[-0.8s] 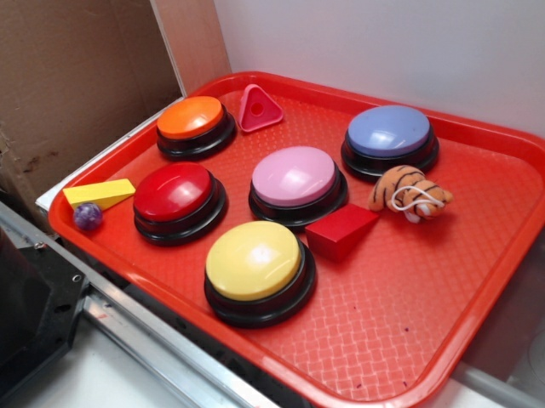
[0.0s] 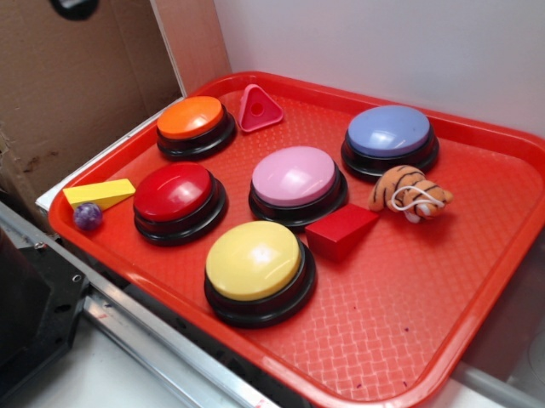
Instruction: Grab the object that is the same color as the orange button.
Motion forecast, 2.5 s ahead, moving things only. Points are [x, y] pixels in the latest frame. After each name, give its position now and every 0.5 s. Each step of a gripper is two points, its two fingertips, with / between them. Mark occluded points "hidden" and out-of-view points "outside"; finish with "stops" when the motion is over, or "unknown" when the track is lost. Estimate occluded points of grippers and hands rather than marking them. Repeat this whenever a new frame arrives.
orange plush tiger: [410, 192] [410, 192] [410, 192] [410, 192] [411, 195] [390, 183]
robot's right gripper: outside/[91, 6] [265, 27]/[249, 77] [384, 99]/[332, 148] [456, 167]/[394, 206] [465, 212]/[407, 247] [446, 219]/[408, 244]

